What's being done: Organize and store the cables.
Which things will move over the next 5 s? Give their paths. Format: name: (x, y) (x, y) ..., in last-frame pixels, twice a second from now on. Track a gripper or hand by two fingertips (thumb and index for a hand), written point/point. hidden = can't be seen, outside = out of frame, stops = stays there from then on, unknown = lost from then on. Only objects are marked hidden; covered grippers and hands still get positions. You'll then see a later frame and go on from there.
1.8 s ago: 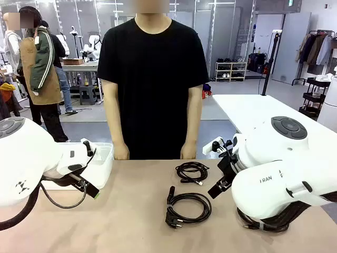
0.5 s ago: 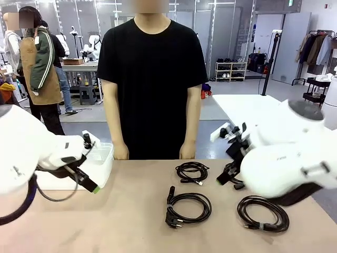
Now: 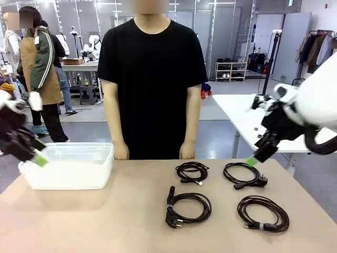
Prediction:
coiled black power cord: (245, 176) (245, 176) (245, 176) (245, 176) (245, 176) (236, 173) (219, 152) (200, 128) (212, 118) (223, 111) (240, 104)
hand on the left: (127, 160)/(124, 165) (127, 160)/(124, 165) (127, 160)/(123, 165) (127, 159)/(122, 165) (140, 158)/(136, 161) (150, 158)/(146, 161) (175, 142)/(171, 147) (204, 122)/(201, 128) (220, 111)/(219, 117) (237, 105)/(239, 112) (257, 135)/(262, 136)
hand on the right: (181, 158)/(184, 164) (180, 158)/(184, 164) (180, 158)/(183, 162) (218, 154)/(226, 157) (242, 171)/(251, 178) (241, 172)/(252, 179) (225, 149)/(233, 155) (206, 122)/(211, 126) (216, 106)/(220, 112) (227, 97)/(232, 103) (232, 94)/(237, 101)
robot's left gripper: (43, 164)/(43, 149) outside outside outside outside outside outside (64, 178)/(56, 167) (136, 195)/(116, 184) (169, 205)/(144, 195) (173, 204)/(149, 194)
robot's right gripper: (259, 148)/(251, 163) (325, 160)/(322, 176) outside stops

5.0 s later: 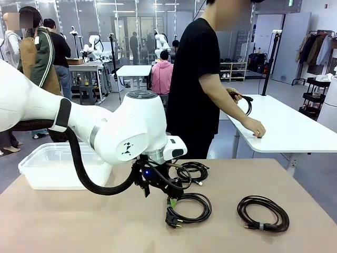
coiled black power cord: (189, 208) (189, 208) (189, 208) (189, 208) (189, 208) (189, 208) (179, 195) (166, 182) (146, 180) (130, 180) (123, 174)
coiled black power cord: (240, 104) (244, 103) (238, 104) (229, 105) (204, 109) (199, 106) (207, 105) (216, 105) (215, 106) (214, 106) (211, 105)
grey velcro cable tie: (260, 136) (250, 116) (237, 106) (222, 98) (199, 100) (199, 97) (205, 96) (210, 96) stops
hand on the left: (257, 135)/(262, 136) (252, 112)/(251, 117) (239, 103)/(238, 108) (222, 96)/(222, 100) (199, 100)/(196, 106) (196, 98)/(199, 97) (202, 98)/(204, 99) (209, 98)/(209, 104) (210, 97)/(209, 102) (210, 96)/(209, 99) (207, 94)/(210, 92)
hand on the right: (232, 94)/(237, 101) (233, 95)/(237, 100) (228, 93)/(231, 98) (219, 92)/(222, 98) (202, 95)/(203, 102) (199, 93)/(202, 100) (204, 91)/(207, 98) (210, 90)/(213, 96) stops
robot's left gripper: (173, 204)/(149, 194) (174, 203)/(150, 194) (173, 200)/(148, 195) (179, 206)/(154, 205) (179, 209)/(159, 210) (178, 209)/(165, 211) (173, 205)/(169, 206) (149, 177)/(144, 177) (122, 172)/(117, 172) (116, 175)/(111, 175) (114, 171)/(109, 171)

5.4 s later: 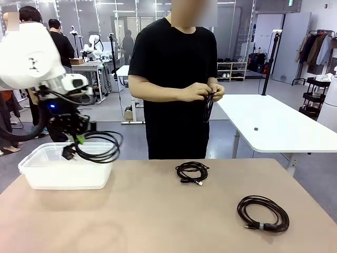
coiled black power cord: (94, 145) (75, 147) (74, 156) (72, 165) (71, 171) stops
grey velcro cable tie: (210, 94) (210, 92) (209, 90) (209, 88) (209, 86) (209, 85) (210, 89) (210, 92) (209, 94) (208, 98) (209, 106)
hand on the left: (206, 95)/(211, 91) (206, 93)/(212, 90) (207, 91)/(210, 91) (207, 88)/(209, 91) (207, 85)/(208, 90) (208, 84)/(209, 89) (209, 88)/(211, 94) (209, 91)/(209, 98) (208, 94)/(208, 99) (207, 96)/(206, 102) (207, 104)/(206, 110)
hand on the right: (213, 90)/(213, 95) (212, 86)/(212, 93) (210, 85)/(212, 91) (209, 84)/(212, 90) (208, 82)/(211, 87) (208, 81)/(211, 86) (210, 84)/(212, 90) (210, 88)/(211, 94) (208, 90)/(209, 95) (208, 93)/(208, 99) (209, 103)/(211, 108)
robot's left gripper: (85, 144)/(81, 144) (64, 145)/(60, 145) (63, 154)/(59, 155) (62, 165)/(58, 166) (68, 164)/(49, 167) (68, 159)/(49, 162) (68, 158)/(49, 161) (68, 158)/(49, 161) (69, 157)/(49, 160) (59, 141)/(42, 142) (39, 162)/(26, 159)

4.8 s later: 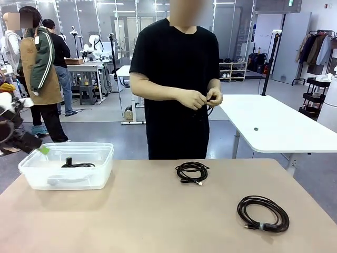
coiled black power cord: (204, 106) (210, 114) (222, 115) (202, 130) (186, 165) (197, 203) stops
small black cable with silver connector: (192, 173) (192, 173) (192, 173) (192, 173) (192, 173) (192, 173) (192, 173) (192, 173) (191, 170) (190, 168) (190, 159)
grey velcro cable tie: (209, 101) (210, 115) (221, 114) (204, 127) (195, 159) (213, 200) stops
hand on the left: (206, 99)/(205, 104) (209, 113)/(207, 119) (215, 112)/(215, 119) (200, 124)/(203, 130) (189, 154)/(197, 156) (200, 188)/(206, 192) (184, 145)/(181, 151) (153, 161)/(149, 166) (168, 159)/(164, 164) (182, 158)/(178, 162) (193, 150)/(189, 154)
hand on the right: (208, 98)/(208, 103) (212, 110)/(215, 115) (231, 112)/(233, 119) (229, 124)/(226, 130) (225, 139)/(222, 145) (216, 148)/(217, 153) (219, 152)/(221, 157) (217, 153)/(219, 157) outside outside outside
robot's left gripper: (47, 151)/(32, 149) (27, 177)/(21, 169) (1, 192)/(5, 177) stops
robot's right gripper: outside outside outside outside outside outside outside outside (306, 154)/(288, 166) (255, 179)/(231, 188) (232, 198)/(207, 206)

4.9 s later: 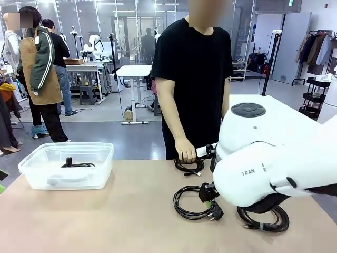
coiled black power cord: (197, 203) (197, 203) (197, 203) (197, 203) (199, 204) (201, 205) (201, 205) (187, 204) (164, 203) (141, 202) (132, 205)
small black cable with silver connector: (190, 166) (194, 133) (195, 104) (170, 102) (159, 103) (168, 104) (183, 105) hidden hidden hidden hidden
grey velcro cable tie: (213, 200) (213, 200) (213, 200) (213, 200) (216, 202) (218, 203) (219, 203) (205, 202) (182, 199) (160, 197) (150, 199)
hand on the left: (194, 157)/(190, 161) (191, 121)/(187, 129) (187, 95)/(186, 104) (162, 98)/(166, 108) (154, 100)/(158, 111) (163, 101)/(167, 113) (180, 102)/(184, 110) (201, 108)/(204, 112) (222, 116)/(227, 119) (244, 124)/(249, 126) (247, 115)/(251, 117)
hand on the right: outside (207, 115)/(199, 129) (200, 100)/(191, 110) (178, 94)/(173, 106) (168, 96)/(165, 106) (174, 100)/(172, 107) (187, 102)/(185, 108) outside outside outside outside
robot's right gripper: (233, 197)/(209, 205) (228, 200)/(204, 206) (229, 200)/(206, 202) (222, 207)/(213, 208) (218, 206)/(216, 207) (220, 206)/(215, 206) (220, 206)/(215, 206) (215, 198)/(210, 198) (191, 182)/(186, 182) (159, 190)/(153, 190) (151, 205)/(145, 205)

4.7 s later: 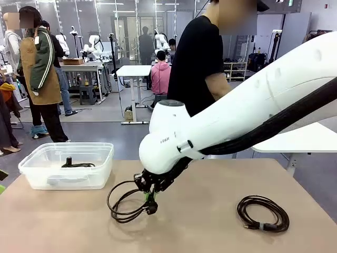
coiled black power cord: (132, 202) (132, 207) (132, 210) stops
small black cable with silver connector: hidden hidden hidden (197, 97) (172, 99) (164, 97) (173, 96) (176, 92) (176, 89) (175, 89) (174, 92)
grey velcro cable tie: (151, 196) (150, 201) (149, 204) stops
grey velcro cable tie: hidden hidden hidden (198, 95) (172, 95) (163, 93) (172, 92) (177, 87) (176, 84) (175, 83) (175, 86)
hand on the left: (253, 128)/(258, 129) (243, 106)/(246, 109) (225, 94)/(229, 96) (195, 95)/(202, 92) (169, 96)/(173, 95) (160, 95)/(164, 92) (169, 93)/(173, 91) (174, 88)/(178, 85) (174, 84)/(177, 80) (173, 83)/(176, 80) (173, 86)/(176, 84)
hand on the right: outside outside outside (204, 90)/(202, 96) (175, 90)/(173, 96) (166, 88)/(164, 93) (173, 88)/(173, 93) (178, 83)/(178, 88) (177, 79)/(177, 84) (176, 79)/(176, 84) (176, 83)/(175, 89)
robot's left gripper: (0, 192)/(5, 178) (0, 192)/(5, 178) (0, 192)/(5, 178) (16, 187)/(18, 175) (77, 176)/(67, 168) (118, 189)/(100, 183) (139, 195)/(116, 189) (151, 198)/(126, 193) (152, 198)/(127, 193) (152, 198)/(127, 193) (153, 208)/(127, 209)
robot's right gripper: (152, 197)/(147, 197) (153, 207)/(142, 207) (159, 204)/(137, 203) (178, 188)/(153, 189) (216, 178)/(194, 184) (247, 168)/(230, 176) (264, 167)/(249, 175) (261, 168)/(250, 177) stops

